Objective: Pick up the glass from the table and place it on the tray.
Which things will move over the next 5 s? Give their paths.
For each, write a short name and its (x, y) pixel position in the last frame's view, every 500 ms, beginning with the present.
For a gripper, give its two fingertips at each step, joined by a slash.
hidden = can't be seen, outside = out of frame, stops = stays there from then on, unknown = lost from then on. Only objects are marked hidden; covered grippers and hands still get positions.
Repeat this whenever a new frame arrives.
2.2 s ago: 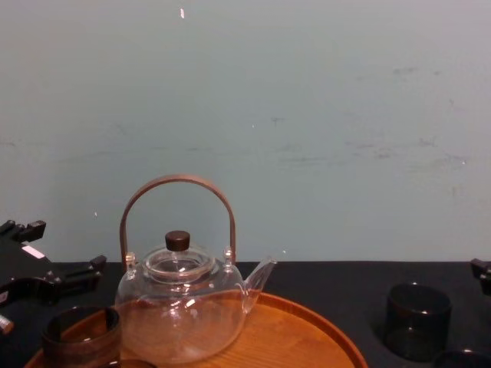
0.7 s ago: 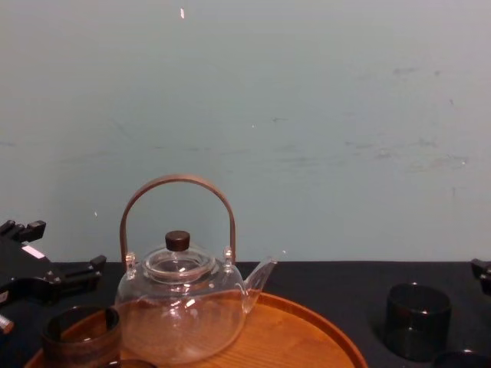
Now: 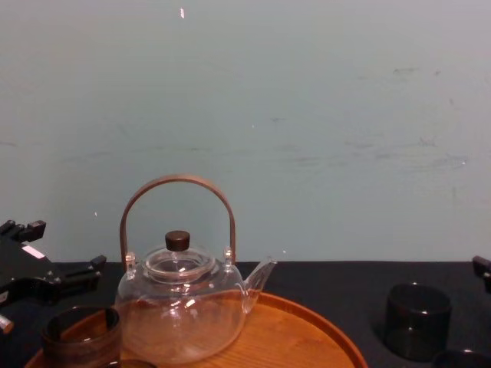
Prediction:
right gripper: (475, 265)/(489, 234) (483, 275)/(489, 244) (430, 366)/(471, 317) (417, 366)/(460, 345) outside outside outside outside outside outside outside

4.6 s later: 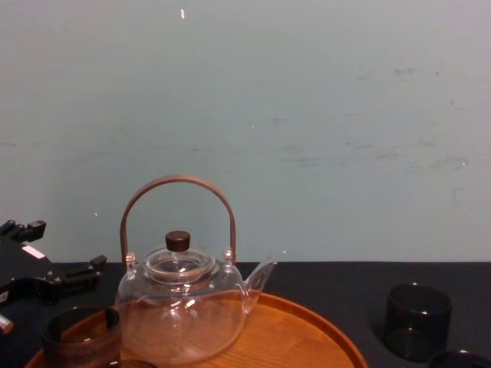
smoky glass cup: (460, 361) (458, 361) (415, 354) (372, 347) (329, 340) (279, 345) (256, 351) (241, 357) (239, 360) (239, 365) (239, 365)
right gripper: outside outside outside outside (290, 366)/(335, 320) (239, 366)/(287, 332) (217, 366)/(265, 345) (203, 366)/(251, 358) (202, 366)/(249, 365) (193, 366)/(252, 362) (198, 366)/(259, 346)

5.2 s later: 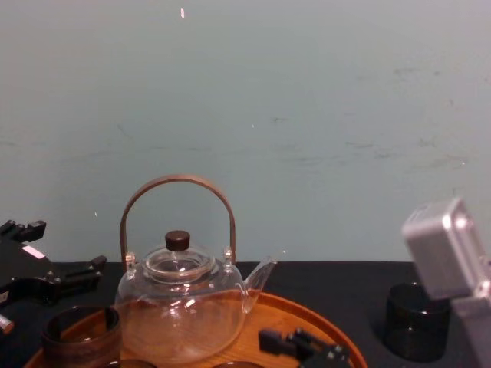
right gripper: (199, 366)/(262, 340) (226, 322)/(286, 263) (324, 303)/(381, 252) (440, 330)/(489, 284) (476, 343)/(489, 303) (458, 329)/(489, 296) (440, 317)/(488, 292) (421, 316)/(473, 293) (408, 315)/(457, 292) (398, 316)/(445, 294) (394, 317)/(441, 296)

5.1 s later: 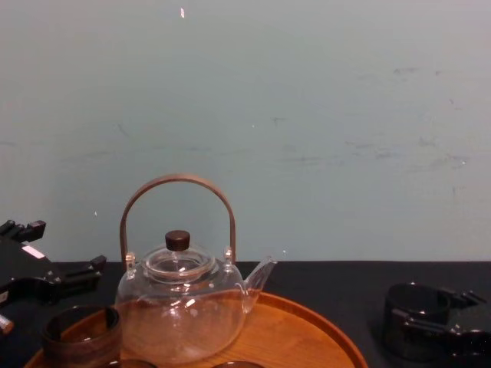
smoky glass cup: (416, 321) (416, 321) (416, 321) (414, 322) (412, 322) (410, 323) (398, 295) (333, 275) (305, 282) (290, 295) (275, 308)
right gripper: (394, 317)/(440, 296) (394, 318)/(440, 297) (395, 321)/(443, 300) (390, 324)/(439, 302) (385, 326)/(434, 303) (380, 329)/(430, 305) (367, 304)/(412, 280) (302, 288)/(343, 259) (274, 296)/(315, 264) (259, 309)/(299, 276) (245, 322)/(284, 287)

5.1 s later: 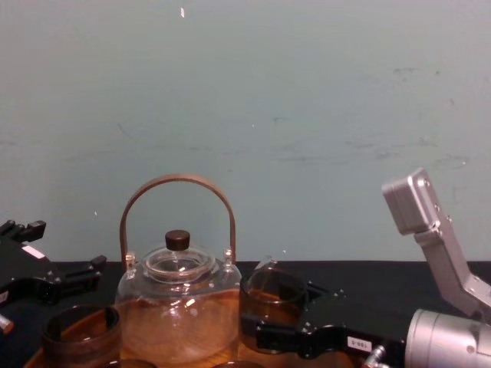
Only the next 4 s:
smoky glass cup: (272, 311) (268, 321) (267, 329) stops
right gripper: (242, 324)/(281, 290) (238, 334)/(278, 302) (237, 341)/(278, 306) (239, 330)/(281, 293) (244, 301)/(286, 263) (297, 277)/(340, 241) (364, 264)/(409, 229) (422, 281)/(471, 247) (420, 281)/(469, 247)

